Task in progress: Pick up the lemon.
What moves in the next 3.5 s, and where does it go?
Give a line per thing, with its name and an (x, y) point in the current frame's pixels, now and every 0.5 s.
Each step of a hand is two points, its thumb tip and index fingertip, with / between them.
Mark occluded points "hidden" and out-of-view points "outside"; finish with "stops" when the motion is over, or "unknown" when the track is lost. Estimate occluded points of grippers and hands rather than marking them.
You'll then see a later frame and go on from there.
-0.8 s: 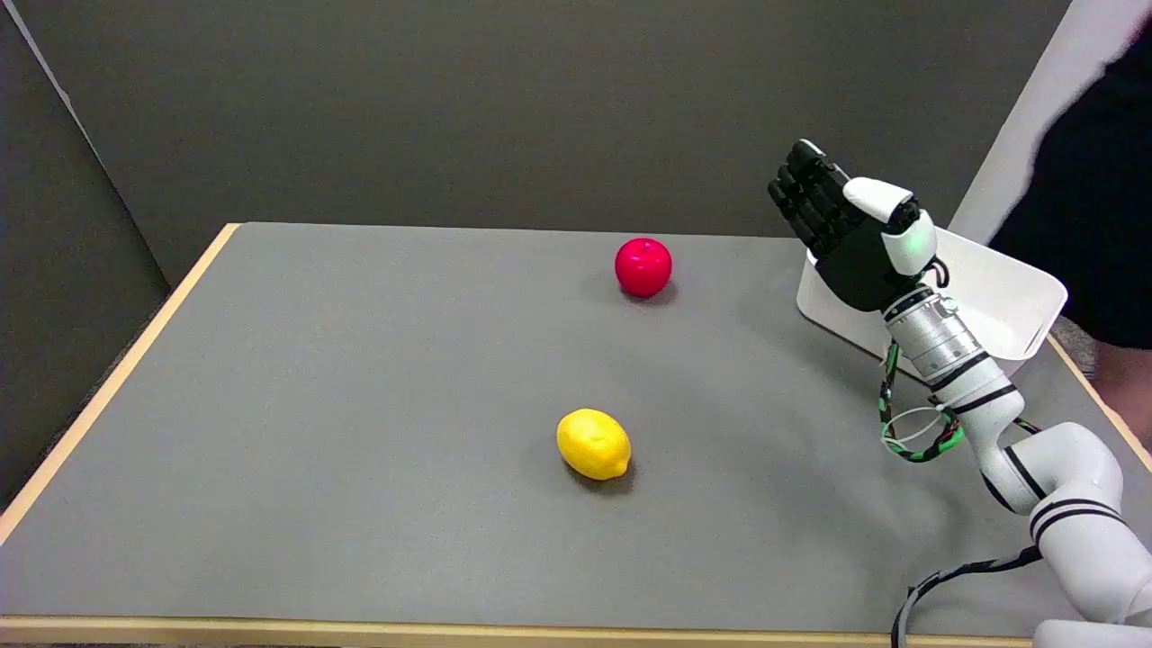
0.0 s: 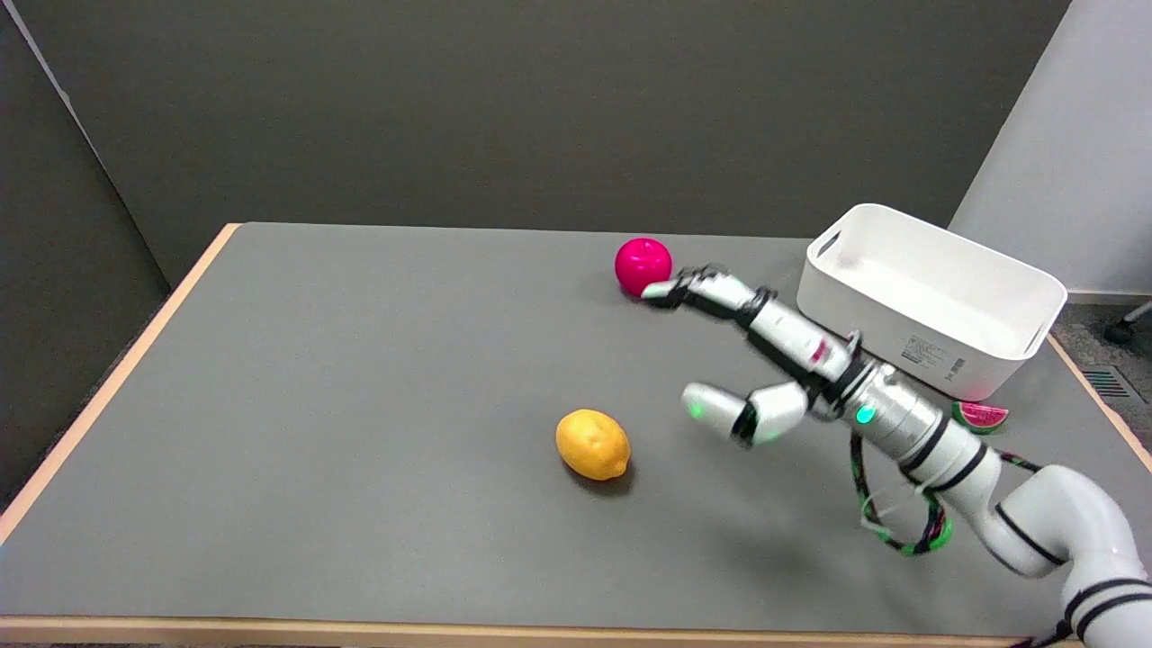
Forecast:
yellow lemon: (592, 445) (592, 445) (592, 445) (592, 445) (592, 445) (592, 445) (587, 457) (583, 466)
white five-fingered robot hand: (686, 394)/(644, 293) (632, 470)/(612, 373) (614, 463)/(607, 360) (600, 469)/(598, 370) (585, 475)/(590, 379) (574, 482)/(583, 391) (576, 504)/(575, 410) (578, 522)/(569, 425)

